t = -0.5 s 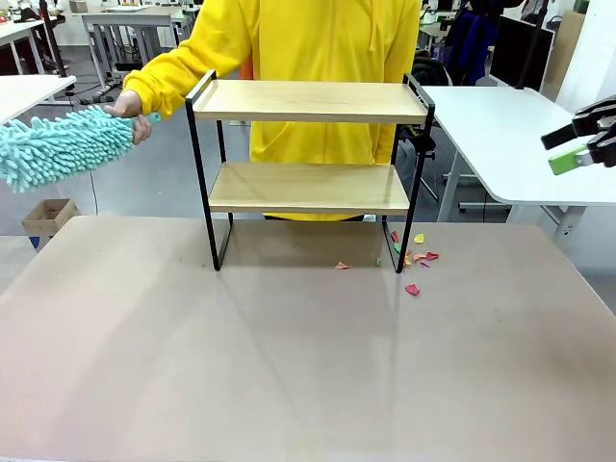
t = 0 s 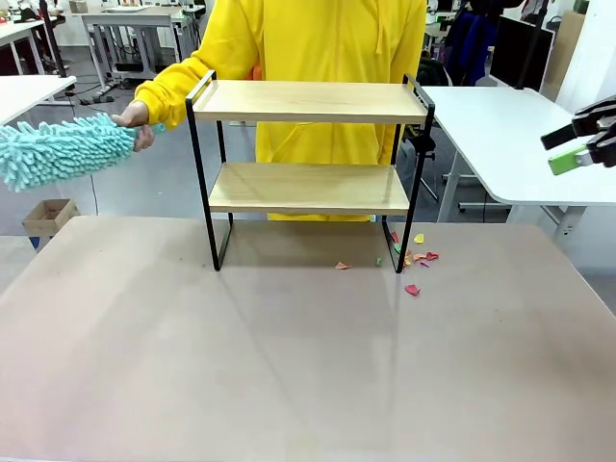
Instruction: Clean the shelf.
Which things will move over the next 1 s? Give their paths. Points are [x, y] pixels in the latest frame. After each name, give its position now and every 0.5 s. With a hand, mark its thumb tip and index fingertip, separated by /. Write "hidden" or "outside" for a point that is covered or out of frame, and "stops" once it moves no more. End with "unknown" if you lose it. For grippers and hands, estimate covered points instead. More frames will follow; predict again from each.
turquoise microfiber duster: [71, 151] [179, 187] hidden
human hand: [113, 117]/[137, 150] [166, 154]/[171, 162] outside

